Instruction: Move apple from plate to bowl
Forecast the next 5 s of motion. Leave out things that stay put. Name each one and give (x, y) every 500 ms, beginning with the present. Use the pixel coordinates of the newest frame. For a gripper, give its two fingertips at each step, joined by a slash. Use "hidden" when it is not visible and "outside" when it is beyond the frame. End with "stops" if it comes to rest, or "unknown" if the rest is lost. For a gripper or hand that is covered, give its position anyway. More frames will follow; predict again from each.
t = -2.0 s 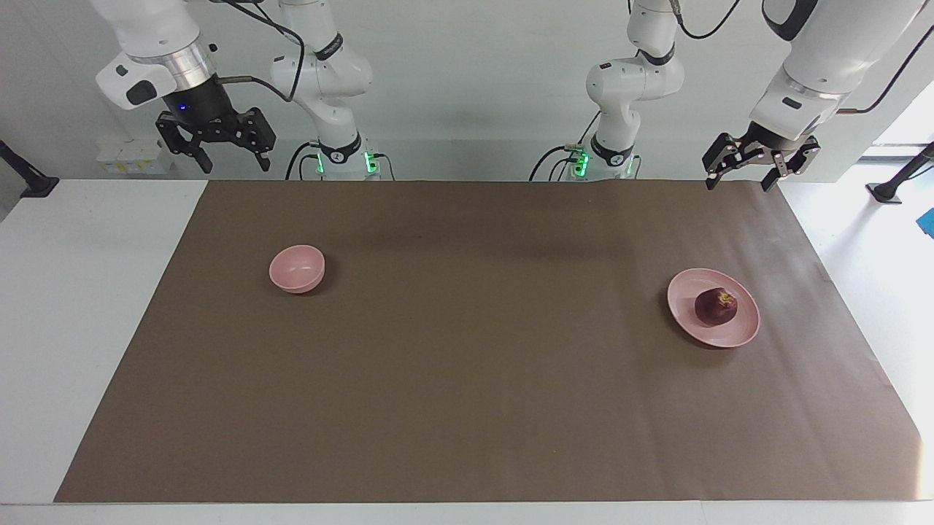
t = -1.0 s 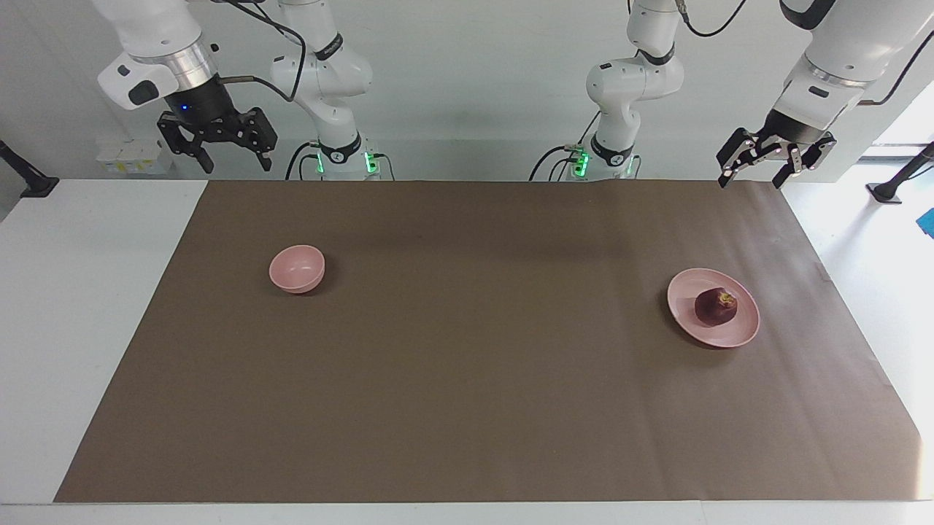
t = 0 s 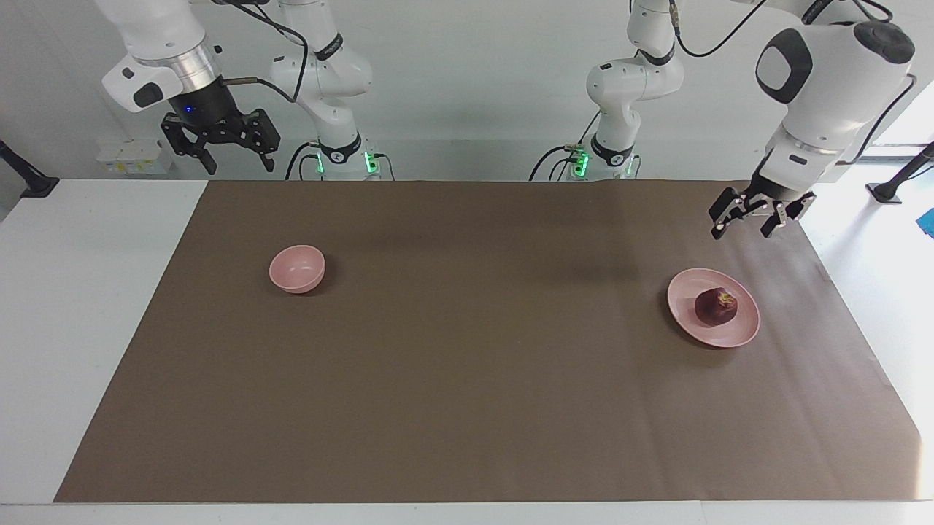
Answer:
dark red apple: (715, 306) (715, 306) (715, 306) (714, 306) (722, 309) (673, 298) (622, 266) (591, 242) (561, 227) (547, 221) (540, 217)
robot's left gripper: (718, 236)/(764, 233) (734, 290)/(773, 284) (704, 311)/(739, 306) (695, 309)/(730, 305) (705, 311)/(732, 308) (658, 302)/(681, 305) (608, 260)/(626, 270) (575, 233)/(591, 246) (543, 216)/(561, 232) (534, 211)/(552, 227) (520, 207)/(538, 224)
robot's right gripper: (215, 170)/(269, 168) (230, 188)/(282, 183) (250, 204)/(299, 196) (288, 205)/(333, 192) (334, 204)/(376, 191) (394, 186)/(429, 186) (455, 189)/(480, 205) (492, 200)/(507, 227) (509, 213)/(521, 244) (523, 217)/(536, 249) (523, 207)/(539, 240)

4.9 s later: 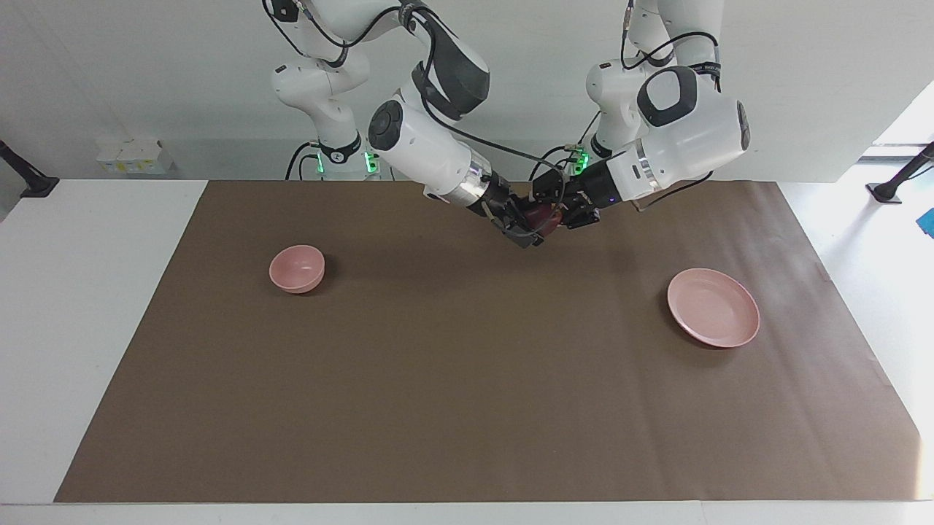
dark red apple: (540, 217) (537, 216) (536, 213) (508, 202) (470, 192) (401, 203) (320, 217) (298, 246) (295, 265) stops
robot's left gripper: (522, 208)/(540, 224) (519, 206)/(537, 223) (537, 200)/(566, 222) (599, 227)/(642, 236) (668, 221)/(716, 226) (718, 172)/(773, 174) (727, 174)/(781, 175) (748, 174)/(801, 172) (733, 174)/(787, 174) stops
robot's right gripper: (524, 208)/(539, 240) (524, 211)/(537, 237) (524, 210)/(537, 236) (495, 202)/(511, 224) (452, 197)/(478, 209) (383, 213)/(417, 216) (303, 226)/(336, 229) (281, 253)/(312, 257) (278, 267)/(307, 272) (266, 269)/(305, 276) (236, 253)/(281, 260)

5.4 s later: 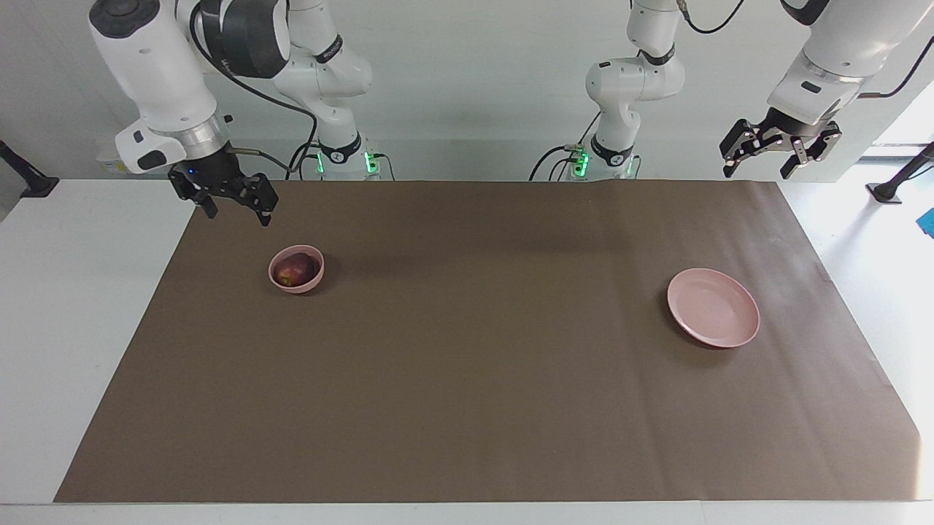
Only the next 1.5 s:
robot's right gripper: (216, 215)/(265, 222) (215, 192)/(266, 198) stops

